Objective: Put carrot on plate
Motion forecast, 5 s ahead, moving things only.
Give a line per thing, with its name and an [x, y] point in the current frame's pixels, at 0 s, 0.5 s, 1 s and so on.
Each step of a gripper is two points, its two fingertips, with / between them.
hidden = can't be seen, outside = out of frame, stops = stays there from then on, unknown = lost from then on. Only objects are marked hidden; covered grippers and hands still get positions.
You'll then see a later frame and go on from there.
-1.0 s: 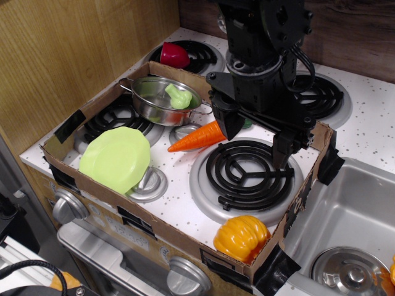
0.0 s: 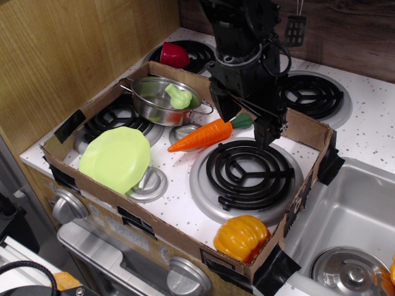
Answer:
orange toy carrot: [210, 133] [210, 133] [210, 133] [210, 133] [210, 133] [210, 132] [210, 130] [216, 116] [222, 106] hidden hidden
black robot gripper: [226, 121]/[262, 149] [203, 117]/[238, 143] [183, 123]/[216, 149] [172, 127]/[204, 150] [168, 134]/[198, 155] [168, 149]/[193, 163] [175, 158]/[188, 165] [184, 139]/[199, 143] [194, 125]/[211, 127] [172, 133]/[188, 130] [146, 136]/[157, 128]

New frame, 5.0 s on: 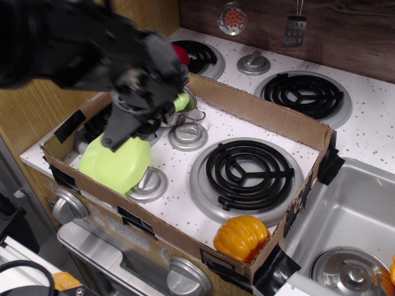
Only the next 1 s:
orange toy carrot: hidden [127, 125] [114, 142]
black robot gripper: [146, 136]/[157, 128] [152, 154]/[164, 141] [145, 170]/[157, 154]

